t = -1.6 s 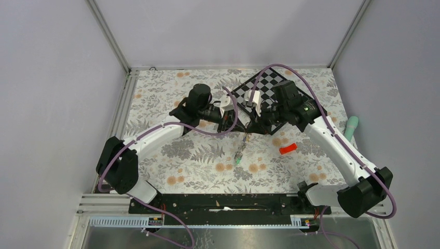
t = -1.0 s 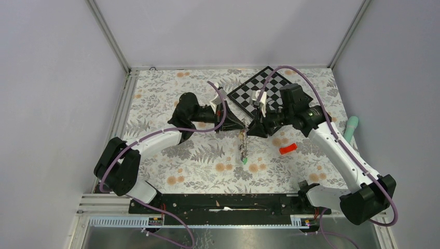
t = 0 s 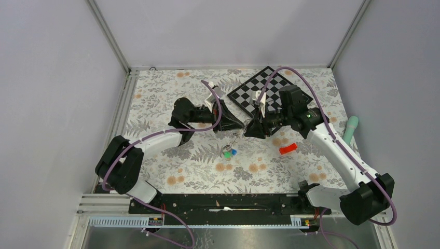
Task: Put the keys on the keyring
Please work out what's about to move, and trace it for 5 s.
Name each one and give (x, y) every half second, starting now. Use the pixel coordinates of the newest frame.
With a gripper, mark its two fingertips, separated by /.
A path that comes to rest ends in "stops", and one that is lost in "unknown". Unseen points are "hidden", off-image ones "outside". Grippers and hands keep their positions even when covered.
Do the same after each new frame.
keyring with tagged keys: (233, 143) (236, 144) (238, 145) (237, 144) (242, 147) (247, 148) (246, 148) (245, 148) (244, 148) (242, 146) (241, 145)
robot's left gripper: (245, 126)/(245, 126) (244, 127)/(244, 127) (244, 127)/(244, 127) (244, 127)/(244, 127) (245, 120)/(244, 127) (248, 129)/(246, 137) (248, 132)/(247, 136) (249, 131)/(249, 133) (249, 132)/(249, 133) (245, 130)/(245, 130) (246, 126)/(246, 126)

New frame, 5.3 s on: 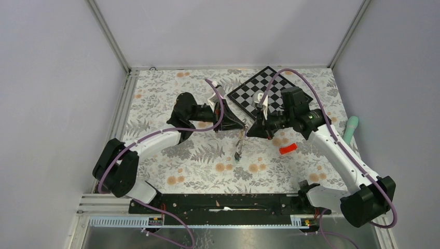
robot's left gripper: (245, 126)/(245, 126) (245, 126)/(245, 126) (245, 127)/(245, 127) (245, 128)/(245, 128) (245, 127)/(245, 127) (245, 127)/(245, 127) (245, 127)/(245, 127) (245, 127)/(245, 127) (247, 116)/(246, 125) (250, 129)/(248, 136) (250, 130)/(249, 133)

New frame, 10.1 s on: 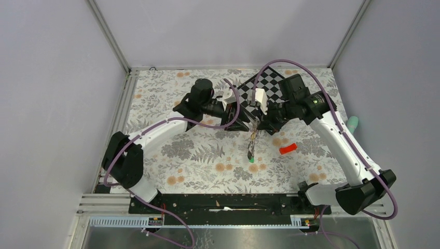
keyring with tagged keys: (252, 144) (254, 146) (254, 147) (252, 147) (252, 147) (252, 147) (247, 147) (244, 149) (243, 153) stops
robot's left gripper: (251, 121)/(249, 129) (256, 125)/(255, 131) (257, 127)/(255, 132) (257, 129)/(256, 132) (257, 129)/(256, 132) (256, 130)/(256, 130) (249, 128)/(249, 128) (247, 131)/(247, 131) (245, 134)/(245, 134) stops
robot's right gripper: (257, 128)/(257, 128) (259, 131)/(259, 131) (258, 131)/(258, 131) (257, 130)/(257, 130) (257, 132)/(257, 132) (257, 132)/(257, 131) (253, 136)/(255, 127) (251, 136)/(251, 132) (249, 138)/(249, 138) stops

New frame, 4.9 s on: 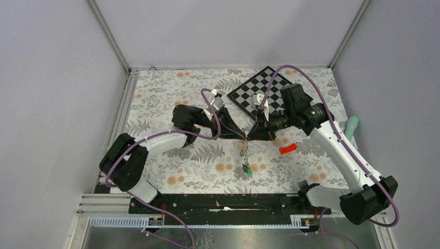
keyring with tagged keys: (245, 154) (244, 153) (244, 153) (243, 152) (245, 152) (248, 150) (251, 148) stops
robot's left gripper: (246, 137)/(246, 137) (246, 135)/(246, 135) (247, 135)/(246, 135) (247, 134)/(247, 134) (247, 131)/(247, 131) (247, 122)/(247, 127) (253, 128)/(251, 134) (256, 127)/(254, 133) (256, 130)/(255, 134) stops
robot's right gripper: (246, 138)/(246, 138) (252, 141)/(252, 132) (249, 138)/(249, 132) (247, 137)/(247, 134) (249, 134)/(249, 134) (254, 134)/(254, 134) (258, 133)/(258, 133) stops

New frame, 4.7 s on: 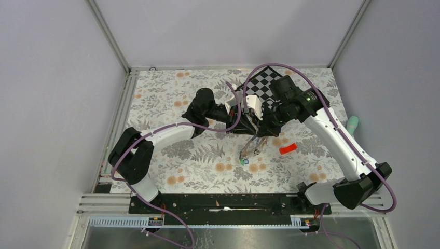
keyring with tagged keys: (252, 148) (252, 149) (252, 151) (249, 151) (246, 153) (247, 153) (246, 152) (250, 153) (249, 151) (246, 149) (239, 147)
robot's left gripper: (257, 131)/(256, 133) (256, 133)/(256, 133) (255, 132)/(255, 133) (251, 134)/(251, 134) (251, 134)/(251, 134) (250, 134)/(250, 134) (248, 132)/(248, 132) (248, 133)/(248, 133) (248, 134)/(248, 134) (248, 135)/(248, 135) (243, 133)/(243, 133)
robot's right gripper: (258, 135)/(258, 135) (258, 135)/(258, 135) (257, 137)/(258, 130) (255, 142)/(256, 133) (250, 146)/(250, 139) (251, 142)/(251, 137) (254, 139)/(254, 139) (255, 136)/(255, 136) (257, 136)/(257, 136) (258, 133)/(258, 133) (253, 133)/(253, 133)

